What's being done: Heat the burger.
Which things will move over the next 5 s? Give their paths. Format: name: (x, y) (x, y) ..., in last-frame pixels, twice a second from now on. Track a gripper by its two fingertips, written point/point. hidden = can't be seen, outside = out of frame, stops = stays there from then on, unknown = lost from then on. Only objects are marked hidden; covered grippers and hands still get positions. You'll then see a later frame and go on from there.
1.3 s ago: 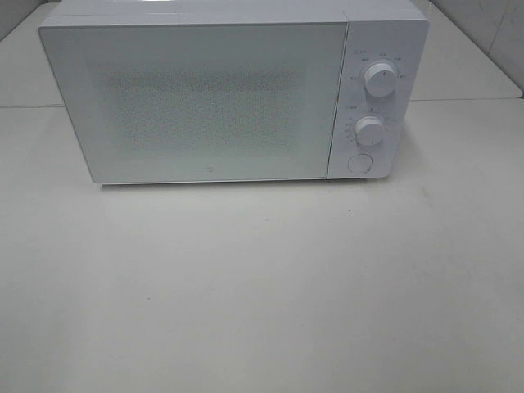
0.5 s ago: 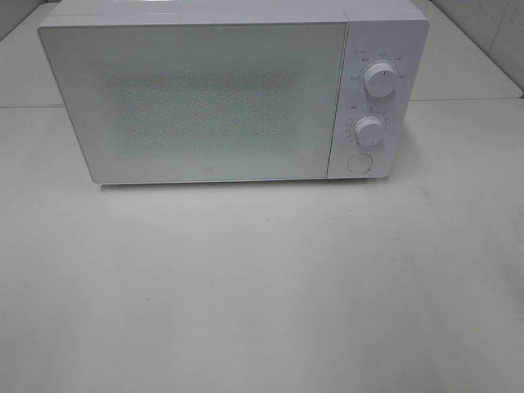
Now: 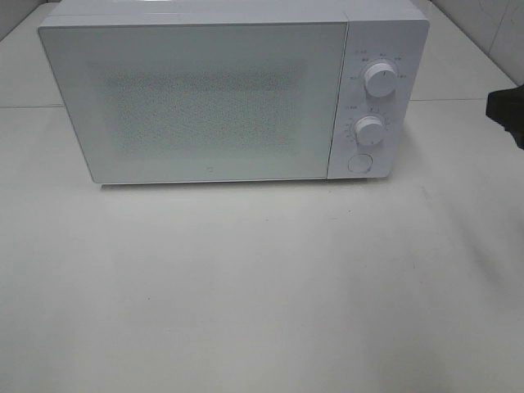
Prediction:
right gripper: (489, 98)/(486, 112) (466, 109)/(465, 121) (443, 120)/(443, 130) (413, 135)/(415, 142) (383, 168)/(384, 174) (366, 173)/(367, 180) (361, 162)/(362, 169) (360, 158)/(361, 164) (362, 156)/(363, 163) (360, 157)/(361, 164) (357, 158)/(358, 164)

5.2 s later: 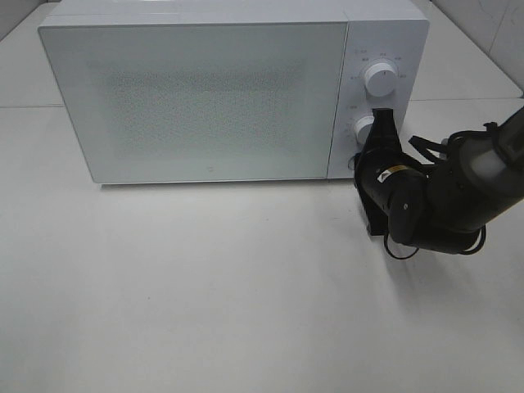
white microwave door: (203, 105) (179, 138) (156, 170) (129, 185) stops
right gripper: (356, 158)/(357, 165) (355, 158)/(356, 165) (354, 159)/(355, 165) (355, 156)/(355, 163) (343, 167)/(344, 174) (329, 168)/(333, 173) (342, 192)/(348, 196) (364, 224)/(370, 229) (392, 207)/(395, 214) (391, 175)/(400, 195) (380, 170)/(396, 199)

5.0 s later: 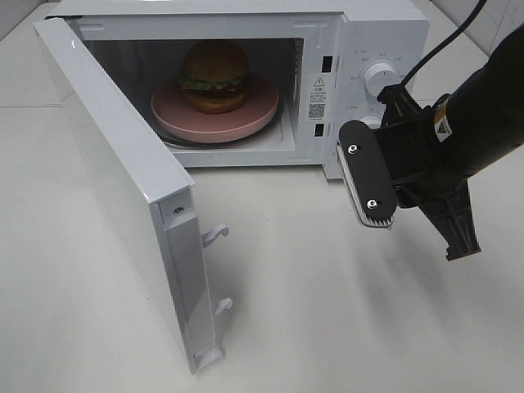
pink plate: (215, 106) (215, 106) (215, 106) (215, 106) (215, 106) (215, 106) (215, 106) (215, 106) (215, 108) (218, 109) (227, 109)
burger with lettuce: (215, 77) (215, 77) (215, 77) (215, 77) (215, 77) (215, 77) (215, 77) (215, 77) (216, 78) (224, 79) (237, 79)
right gripper: (380, 170)/(396, 199) (351, 156)/(366, 192) (323, 142)/(336, 186) (286, 133)/(297, 177) (248, 124)/(255, 167) (241, 123)/(247, 165) (234, 122)/(238, 162) (229, 124)/(232, 163) (225, 130)/(228, 159) (224, 133)/(225, 146) (231, 133)/(232, 145)

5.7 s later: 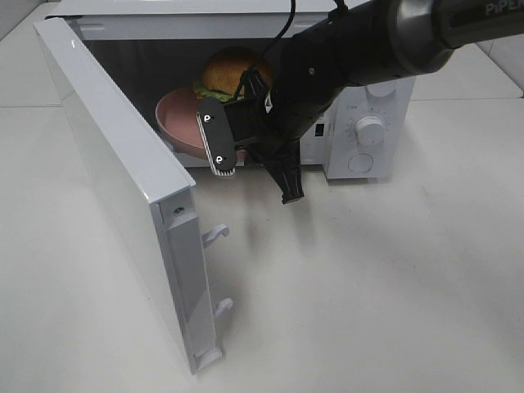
pink plate: (225, 120) (228, 129) (255, 143) (287, 156) (341, 179) (391, 181) (450, 188) (511, 195) (522, 189) (522, 198) hidden
burger with lettuce: (234, 86) (231, 89) (257, 100) (289, 111) (343, 128) (396, 126) (458, 133) (516, 142) hidden hidden hidden
right gripper: (246, 144)/(249, 154) (268, 152)/(271, 162) (303, 166)/(306, 176) (345, 181)/(348, 191) (413, 205)/(417, 215) (477, 208)/(481, 219) outside outside outside outside outside

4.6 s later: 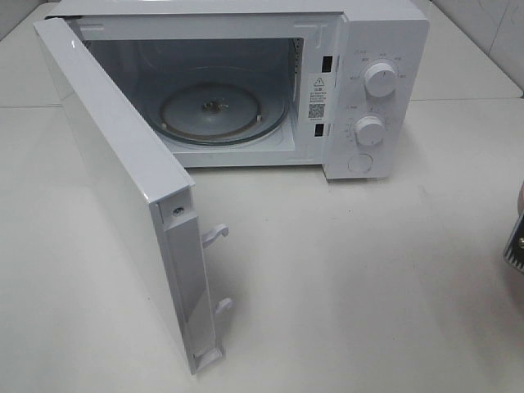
pink plate: (522, 201) hidden (509, 255) hidden hidden (522, 282) (522, 276) (521, 271) stops
right gripper: outside outside (510, 266)/(514, 276) (514, 267)/(519, 277) (515, 266)/(521, 279) (515, 253)/(512, 289) (513, 237)/(488, 284) outside outside outside outside

